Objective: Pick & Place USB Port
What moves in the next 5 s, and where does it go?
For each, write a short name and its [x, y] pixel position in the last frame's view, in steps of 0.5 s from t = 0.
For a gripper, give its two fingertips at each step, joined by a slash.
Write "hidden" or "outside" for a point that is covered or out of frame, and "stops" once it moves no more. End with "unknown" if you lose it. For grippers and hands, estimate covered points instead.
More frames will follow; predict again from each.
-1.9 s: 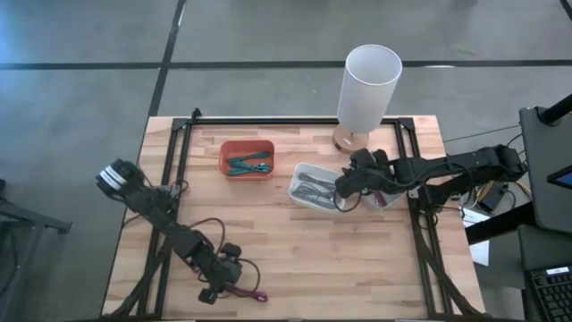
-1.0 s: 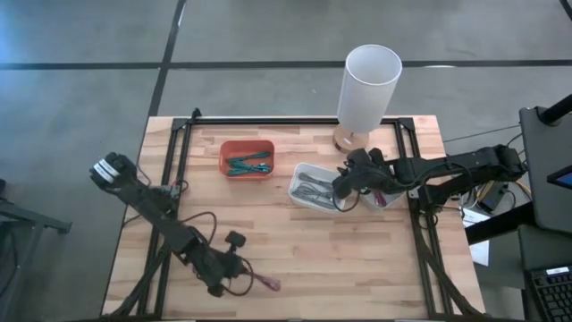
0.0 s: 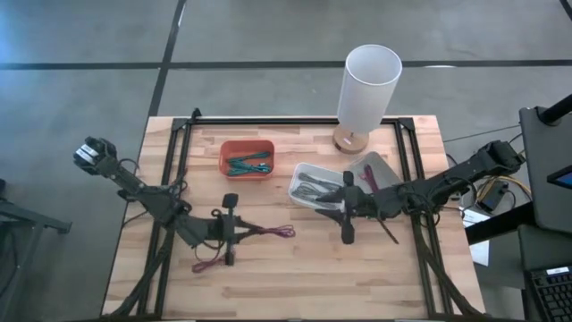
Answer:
purple coiled USB cable: [273, 231] [290, 213] [302, 211] [303, 211] [307, 208] [323, 192] [339, 176] [370, 172] [376, 176] [374, 181] [374, 180]
robot's left gripper: [262, 229]/[262, 231] [277, 214]/[277, 215] [290, 212]/[290, 213] [292, 212]/[292, 212] [292, 210]/[292, 213] [291, 207]/[292, 213] stops
robot's right gripper: [315, 210]/[316, 202] [306, 216]/[307, 204] [305, 215]/[306, 203] [305, 212]/[306, 208] [305, 210]/[306, 209] [311, 210]/[311, 208] [336, 175]/[337, 174] [371, 164]/[371, 164] [375, 168]/[376, 167] [377, 171]/[378, 171] [377, 186]/[382, 183]

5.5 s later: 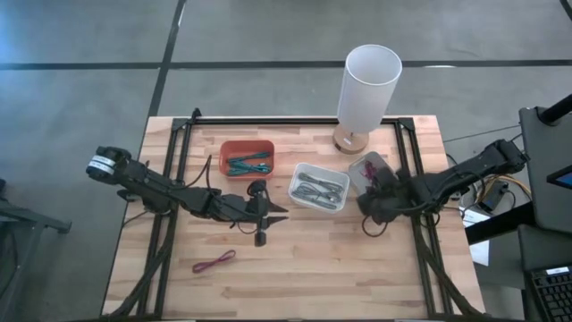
purple coiled USB cable: [214, 261] [214, 261] [214, 261] [214, 261] [215, 261] [219, 258] [240, 250] [266, 244] [282, 221] [289, 223] [288, 223]
robot's left gripper: [287, 211]/[288, 217] [276, 226]/[276, 232] [237, 234]/[237, 239] [220, 252]/[220, 256] [220, 256]/[220, 260] [221, 257]/[221, 260] [245, 249]/[245, 250] [276, 241]/[276, 243] [292, 221]/[292, 222] stops
robot's right gripper: [367, 188]/[373, 183] [350, 190]/[356, 186] [334, 205]/[338, 200] [335, 206]/[339, 201] [335, 207]/[338, 201] [334, 205]/[338, 199] [326, 205]/[328, 198] [324, 207]/[325, 197] [308, 226]/[308, 212] [280, 235]/[280, 221] [274, 231]/[276, 217]

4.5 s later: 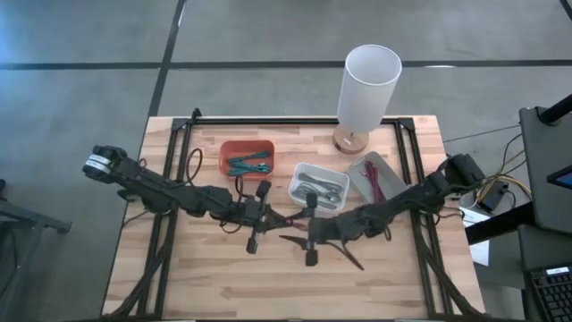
purple coiled USB cable: [289, 223] [288, 223] [288, 224] [285, 223] [338, 213] [370, 195] [377, 187] [377, 185] stops
robot's right gripper: [280, 235]/[280, 221] [274, 231]/[276, 217] [274, 224]/[275, 218] [280, 222]/[280, 221] [328, 205]/[328, 204] [375, 189]/[376, 188] [390, 185]/[391, 185] [387, 184]/[388, 184] [377, 173]/[378, 173] [377, 179]/[379, 178] [372, 184]/[378, 180]

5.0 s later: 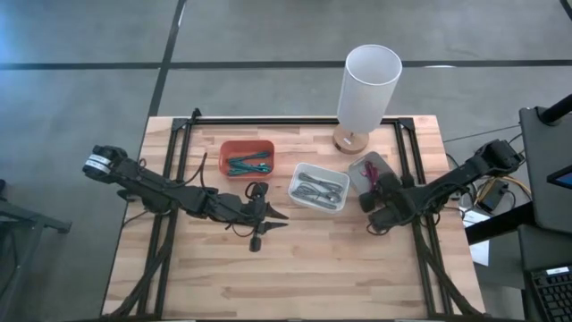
robot's left gripper: [288, 218]/[288, 224] [288, 218]/[288, 224] [288, 218]/[288, 224] [288, 218]/[288, 223] [279, 207]/[278, 213] [249, 185]/[249, 190] [231, 181]/[232, 186] stops
robot's right gripper: [372, 184]/[378, 180] [370, 181]/[378, 176] [372, 192]/[378, 188] [379, 196]/[379, 196] [380, 183]/[380, 183] [366, 178]/[366, 178] [361, 196]/[361, 196] stops

